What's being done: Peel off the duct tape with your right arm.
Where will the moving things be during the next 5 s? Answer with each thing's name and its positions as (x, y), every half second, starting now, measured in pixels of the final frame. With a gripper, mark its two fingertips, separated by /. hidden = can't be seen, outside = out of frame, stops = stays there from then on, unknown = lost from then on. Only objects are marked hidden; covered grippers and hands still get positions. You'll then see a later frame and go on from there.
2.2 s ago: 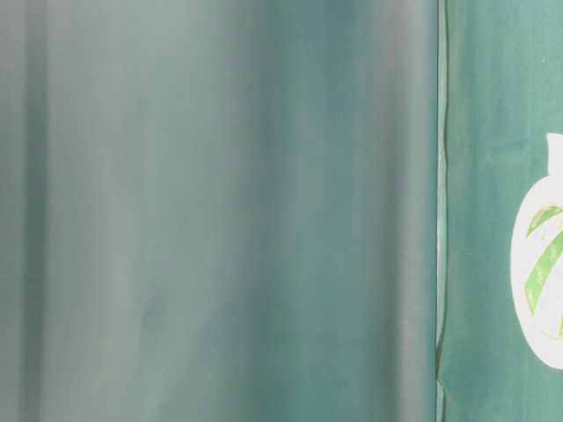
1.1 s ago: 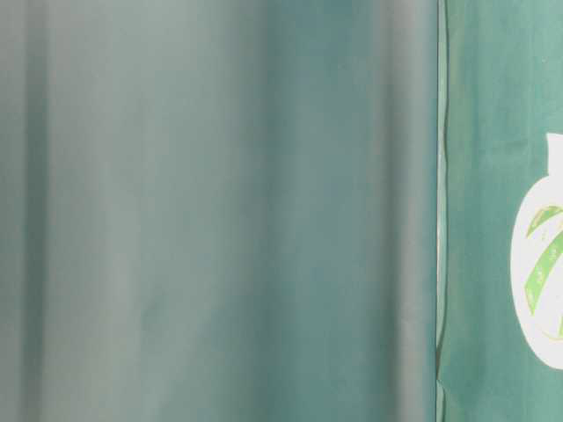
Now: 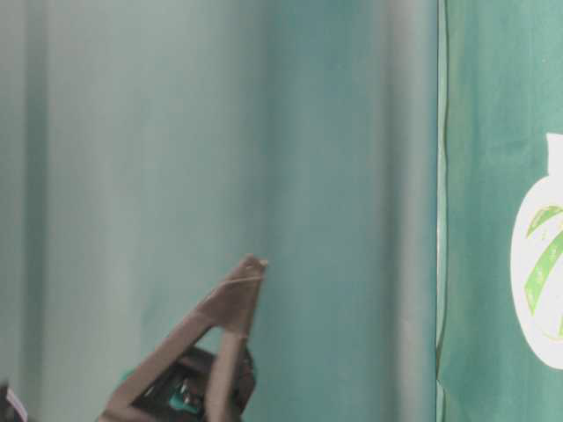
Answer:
white duct tape roll: (547, 268) (547, 268) (547, 268) (547, 268) (546, 271) (542, 287) (525, 317) (469, 324) (370, 322) (270, 322) (253, 319)
left gripper: (261, 262)/(252, 257) (386, 292)/(360, 265) (483, 289)/(450, 265) (561, 286)/(560, 261) (561, 311)/(561, 279) (561, 331)/(561, 303) (561, 343)/(561, 325) (543, 340)/(515, 326) (442, 348)/(420, 331) (336, 357)/(324, 336) (332, 376)/(316, 349)
right gripper: outside outside outside outside outside outside outside outside outside (263, 0)/(252, 4) (265, 39)/(252, 72)

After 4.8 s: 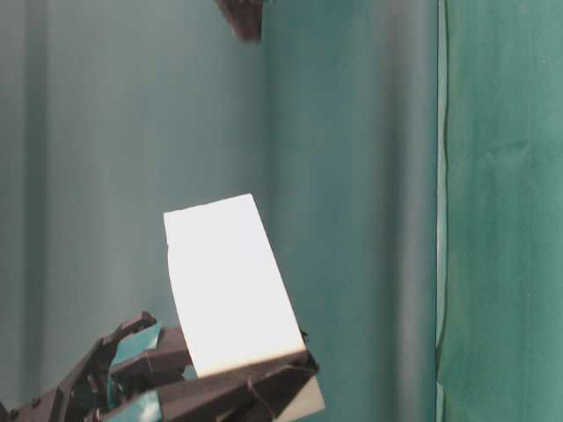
white duct tape roll: (241, 315) (271, 325) (274, 327) (277, 329) (277, 329) (278, 330) (278, 331) (279, 330) (283, 330) (283, 329) (287, 329)
left gripper: (316, 361)/(303, 338) (356, 397)/(337, 366) (361, 401)/(340, 367) (363, 403)/(343, 369) (364, 403)/(343, 369) (365, 406)/(346, 371) (366, 409)/(349, 373) (367, 405)/(349, 370) (371, 402)/(354, 366) (371, 398)/(355, 364) (375, 396)/(361, 364)
right gripper: (263, 2)/(250, 40) (268, 95)/(254, 120) (263, 176)/(251, 186) (255, 220)/(238, 218) (267, 223)/(242, 218) (267, 229)/(243, 222) (259, 239)/(246, 230) (254, 242)/(249, 235) stops

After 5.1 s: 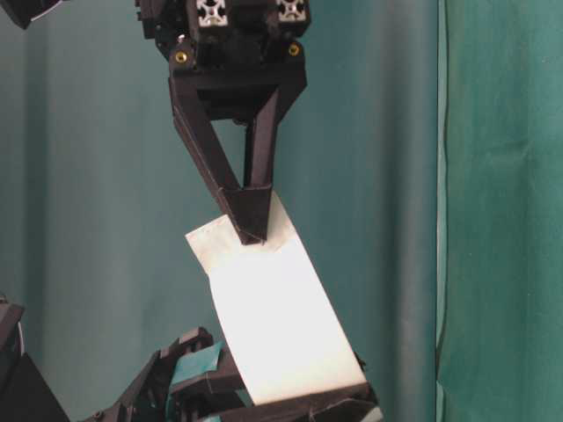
white duct tape roll: (289, 329) (288, 329) (290, 331) (289, 330) (290, 328) (291, 323) (289, 321) (288, 321) (290, 326) (299, 334) (311, 337)
left gripper: (376, 396)/(362, 364) (376, 397)/(362, 365) (377, 399)/(365, 368) (375, 395)/(362, 365) (374, 388)/(361, 359) (375, 379)/(362, 352) (369, 370)/(359, 346) (367, 365)/(357, 344) (364, 361)/(356, 344) (366, 355)/(359, 344) (374, 350)/(367, 341)
right gripper: (253, 244)/(249, 236) (252, 244)/(248, 237) (254, 248)/(250, 241) (251, 248)/(247, 241) (247, 247)/(243, 240) (247, 246)/(243, 239) (243, 245)/(239, 238) (243, 248)/(239, 240) (245, 254)/(241, 247) (247, 259)/(243, 251) (252, 261)/(248, 253)

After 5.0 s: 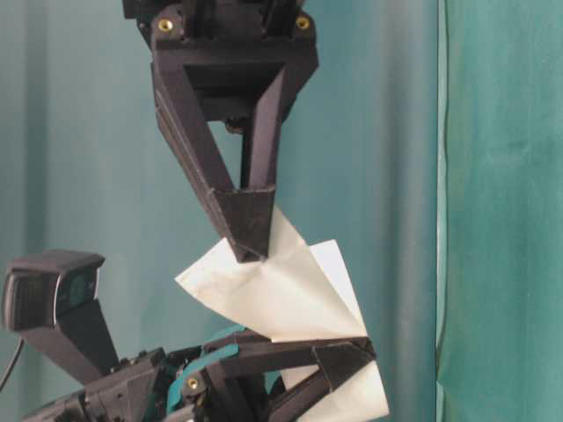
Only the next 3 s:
white duct tape roll: (311, 337) (310, 336) (311, 337) (316, 339) (350, 360) (381, 357) (427, 350)
left gripper: (374, 350)/(367, 341) (372, 349)/(365, 339) (373, 351)/(366, 341) (374, 355)/(366, 345) (379, 385)/(369, 371) (427, 372)/(413, 361) (484, 357)/(463, 344)
right gripper: (252, 261)/(248, 253) (254, 262)/(250, 254) (256, 263)/(252, 255) (264, 252)/(255, 252) (290, 167)/(251, 241) (270, 147)/(237, 224) (269, 155)/(237, 227)

